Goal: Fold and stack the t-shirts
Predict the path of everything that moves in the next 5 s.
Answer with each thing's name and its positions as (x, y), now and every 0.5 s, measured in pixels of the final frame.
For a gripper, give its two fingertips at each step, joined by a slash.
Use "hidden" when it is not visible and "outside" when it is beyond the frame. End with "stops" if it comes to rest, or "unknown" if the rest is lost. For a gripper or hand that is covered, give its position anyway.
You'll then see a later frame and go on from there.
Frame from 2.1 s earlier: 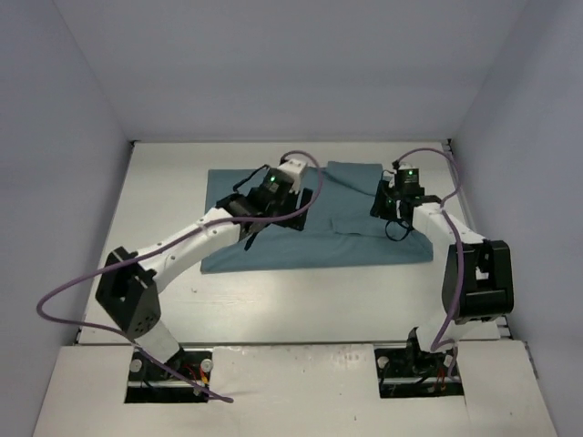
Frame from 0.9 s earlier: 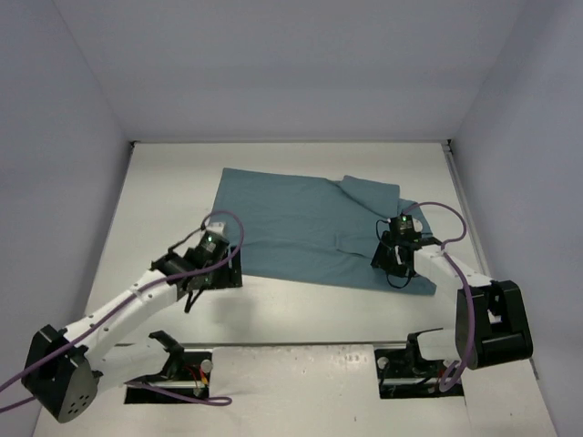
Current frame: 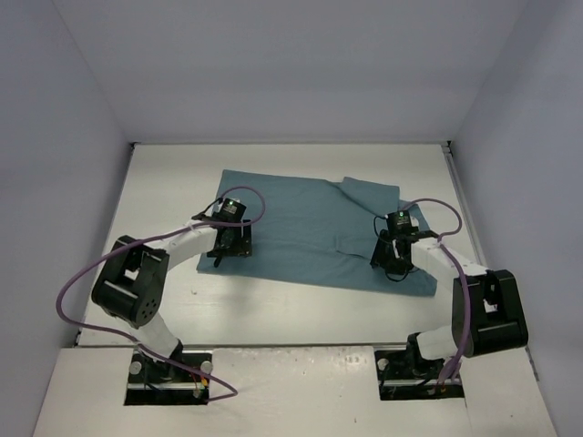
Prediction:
robot's left gripper: (222, 255)/(245, 253) (212, 274)/(236, 270) (205, 173)/(229, 169) (195, 185)/(216, 186) (200, 191)/(217, 194) (211, 191)/(215, 192) (215, 191)/(217, 191) (216, 191)/(218, 191) (216, 187)/(218, 188) (215, 181)/(217, 182) (205, 174)/(207, 174)
robot's right gripper: (374, 265)/(387, 270) (375, 257)/(388, 262) (386, 159)/(397, 163) (379, 173)/(390, 175) (379, 175)/(390, 175) (378, 177)/(390, 178) (374, 189)/(388, 190) (378, 189)/(381, 189) (384, 156)/(386, 156) (391, 140)/(394, 140) (389, 137)/(392, 136)

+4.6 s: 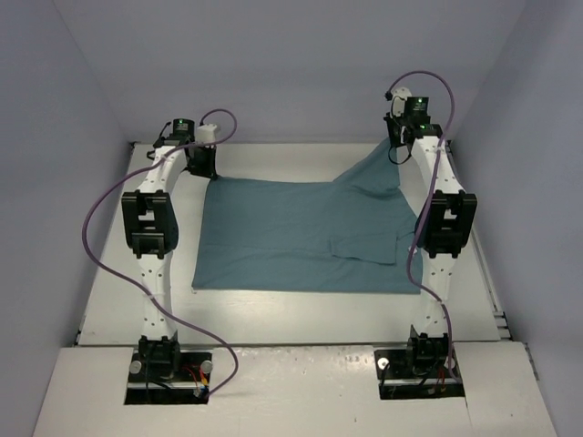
blue-grey t-shirt: (312, 232) (309, 229) (307, 236) (307, 240) (308, 243) (307, 241) (308, 244) (308, 246) (310, 248) (310, 248) (304, 242)
robot's left gripper: (215, 179)/(217, 179) (204, 177)/(206, 177) (204, 191)/(206, 191) (199, 197)/(202, 197) (197, 202)/(200, 202) (201, 191)/(203, 192) (208, 195)/(210, 196) (204, 205)/(206, 206) (207, 212)/(209, 213) (209, 221)/(211, 222) (205, 177)/(207, 178)
robot's right gripper: (390, 140)/(393, 139) (391, 140)/(394, 139) (392, 164)/(395, 163) (397, 174)/(400, 173) (404, 189)/(407, 189) (408, 187)/(410, 186) (410, 194)/(413, 193) (414, 201)/(417, 201) (413, 211)/(417, 211) (410, 221)/(413, 222) (409, 214)/(412, 214)

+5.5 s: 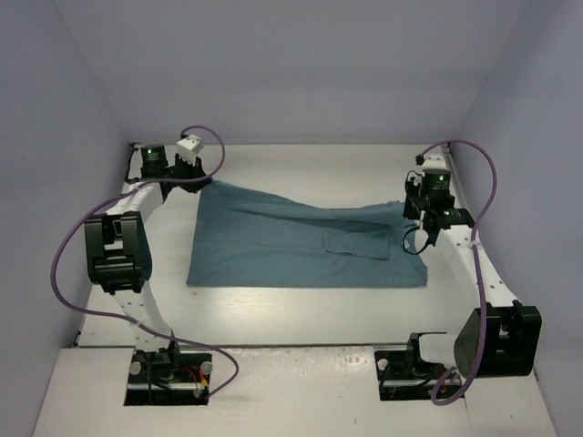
robot's left gripper: (209, 179)/(211, 180) (201, 196)/(203, 197) (201, 214)/(203, 215) (188, 221)/(196, 223) (204, 181)/(213, 183) (227, 219)/(236, 220) (245, 216)/(253, 219) (244, 219)/(252, 223) (246, 217)/(254, 220) (258, 217)/(265, 222) (293, 232)/(298, 238)
robot's right gripper: (409, 205)/(412, 205) (407, 216)/(410, 216) (406, 219)/(409, 220) (404, 231)/(408, 232) (397, 208)/(413, 211) (367, 226)/(375, 226) (357, 222)/(368, 222) (356, 220)/(367, 220) (357, 227)/(360, 227) (333, 238)/(335, 237) (346, 241)/(359, 241)

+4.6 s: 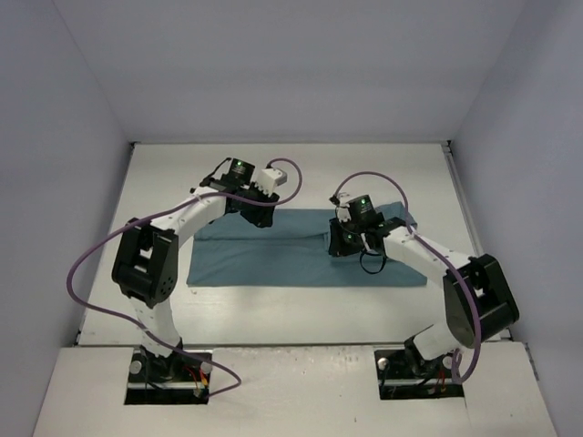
robot's left gripper: (265, 220)/(272, 225) (307, 237)/(311, 245) (338, 260)/(340, 269) (338, 261)/(339, 267) (337, 262)/(338, 265) (339, 258)/(339, 261) (338, 259)/(339, 261) (339, 235)/(340, 237) (336, 227)/(337, 229) (329, 217)/(335, 232) (284, 195)/(296, 208)
robot's right gripper: (330, 252)/(334, 251) (370, 237)/(383, 239) (393, 239)/(405, 244) (389, 240)/(401, 244) (383, 242)/(394, 245) (382, 244)/(390, 247) (384, 249)/(387, 251) (391, 226)/(394, 227) (390, 222)/(392, 223) (386, 218)/(397, 221) (390, 202)/(401, 204)

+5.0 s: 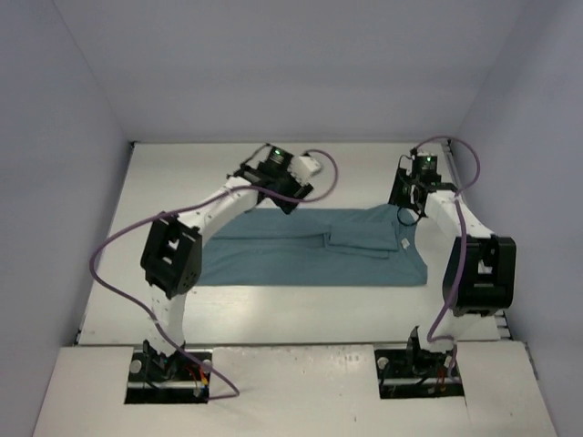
blue-grey t-shirt: (309, 247) (309, 247) (309, 247) (308, 247) (310, 246) (309, 243) (306, 239) (289, 230) stops
robot's left gripper: (284, 195)/(295, 208) (215, 205)/(230, 209) (210, 211)/(220, 212) (209, 211)/(219, 212) (206, 193)/(218, 197) (211, 217)/(222, 222) (205, 234)/(214, 237) (233, 278)/(241, 281) (234, 223)/(249, 234) (229, 244)/(240, 255) (233, 260)/(245, 268)
robot's right gripper: (390, 202)/(401, 204) (382, 204)/(392, 206) (400, 210)/(409, 213) (402, 212)/(411, 214) (393, 191)/(410, 195) (377, 230)/(393, 237) (366, 213)/(382, 219) (337, 177)/(352, 176) (335, 176)/(354, 173) (337, 191)/(357, 194) (329, 189)/(348, 194)

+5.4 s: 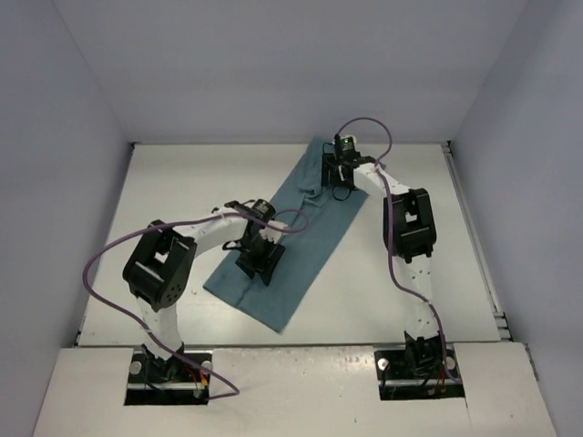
blue-grey t-shirt: (293, 237) (332, 236) (340, 236) (340, 236) (339, 234) (334, 235) (332, 235) (331, 235) (331, 235) (328, 236) (323, 236)
robot's left gripper: (255, 279)/(269, 286) (335, 290)/(350, 293) (303, 247)/(323, 254) (239, 247)/(270, 252) (236, 251)/(267, 256) (233, 257)/(263, 261) (258, 273)/(286, 274) (281, 309)/(302, 309) (303, 320)/(313, 319) (293, 318)/(296, 318) (261, 310)/(285, 310)
robot's right gripper: (326, 184)/(345, 184) (329, 178)/(348, 174) (341, 155)/(365, 152) (324, 230)/(351, 226) (314, 234)/(342, 232) (294, 234)/(323, 232) (350, 225)/(382, 232) (368, 275)/(392, 286) (367, 285)/(399, 301) (363, 292)/(391, 305) (347, 297)/(373, 308)

